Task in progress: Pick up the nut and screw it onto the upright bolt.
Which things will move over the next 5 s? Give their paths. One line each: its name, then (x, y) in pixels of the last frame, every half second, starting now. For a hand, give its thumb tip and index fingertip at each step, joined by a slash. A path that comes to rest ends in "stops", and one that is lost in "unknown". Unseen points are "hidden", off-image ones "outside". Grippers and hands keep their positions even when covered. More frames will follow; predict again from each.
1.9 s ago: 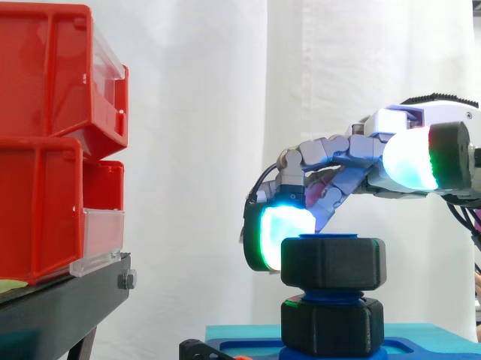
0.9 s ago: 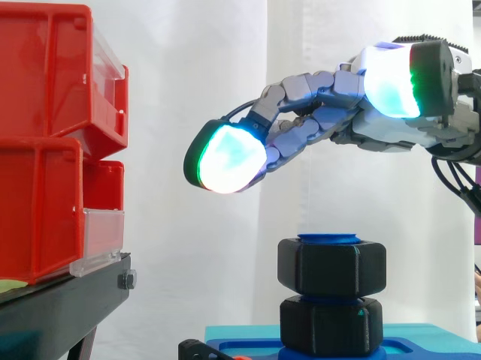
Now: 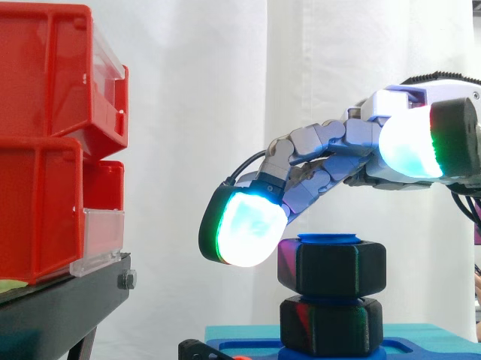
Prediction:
robot hand: (382, 144)/(250, 263) (376, 144)/(261, 254) (370, 143)/(271, 244) (370, 145)/(271, 241) (377, 150)/(254, 248) (382, 158)/(270, 263) (378, 173)/(301, 277) (377, 175)/(295, 268) (384, 164)/(278, 261) (391, 154)/(260, 253) (396, 147)/(247, 248)

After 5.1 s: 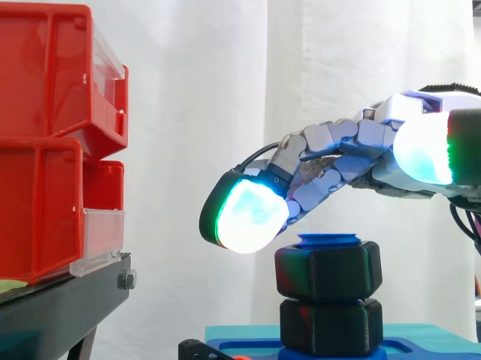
robot hand: (396, 148)/(247, 250) (392, 170)/(265, 268) (386, 186)/(304, 290) (377, 148)/(284, 240) (370, 125)/(250, 209) (382, 143)/(245, 240) (398, 177)/(259, 271) (398, 186)/(281, 275) (393, 184)/(290, 272) (385, 174)/(258, 262) (377, 165)/(226, 253)

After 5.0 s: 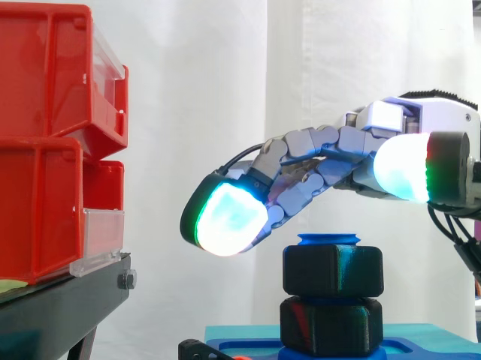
robot hand: (377, 165)/(226, 253) (381, 185)/(238, 277) (381, 190)/(261, 281) (377, 182)/(266, 264) (374, 158)/(245, 229) (374, 145)/(225, 229) (376, 147)/(228, 241) (377, 157)/(247, 255) (379, 168)/(265, 268) (379, 172)/(274, 261) (381, 163)/(258, 245)

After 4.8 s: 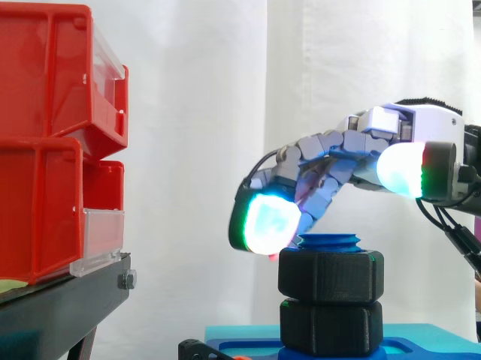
robot hand: (380, 168)/(268, 253) (384, 156)/(243, 232) (384, 162)/(262, 248) (385, 168)/(280, 264) (380, 154)/(278, 251) (373, 128)/(263, 217) (370, 138)/(247, 232) (371, 174)/(233, 280) (376, 196)/(233, 307) (380, 202)/(244, 310) (379, 210)/(259, 308)

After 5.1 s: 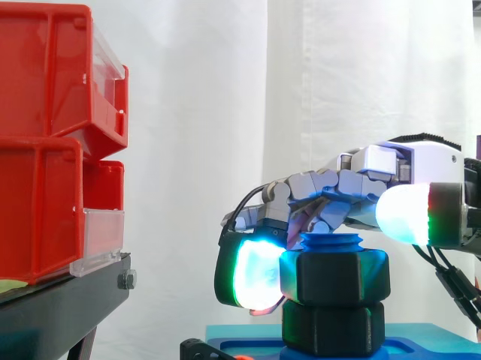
robot hand: (379, 212)/(263, 308) (379, 223)/(287, 311) (379, 217)/(304, 310) (386, 166)/(244, 246) (407, 202)/(234, 297) (416, 211)/(242, 310) (410, 209)/(245, 304) (408, 214)/(253, 305) (405, 218)/(260, 306) (403, 221)/(268, 307) (407, 218)/(281, 309)

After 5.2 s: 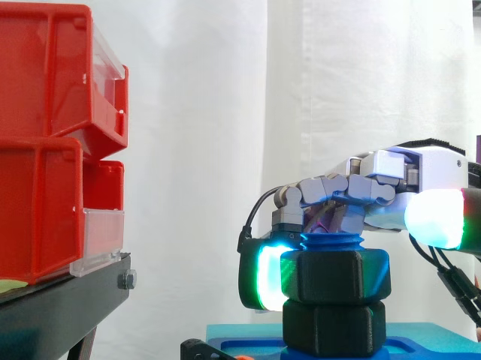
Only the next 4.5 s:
robot hand: (408, 217)/(286, 310) (407, 218)/(298, 313) (405, 190)/(278, 287) (403, 163)/(259, 261) (407, 182)/(250, 283) (417, 199)/(247, 291) (421, 217)/(249, 298) (422, 227)/(266, 308) (423, 234)/(290, 316) (423, 237)/(309, 322)

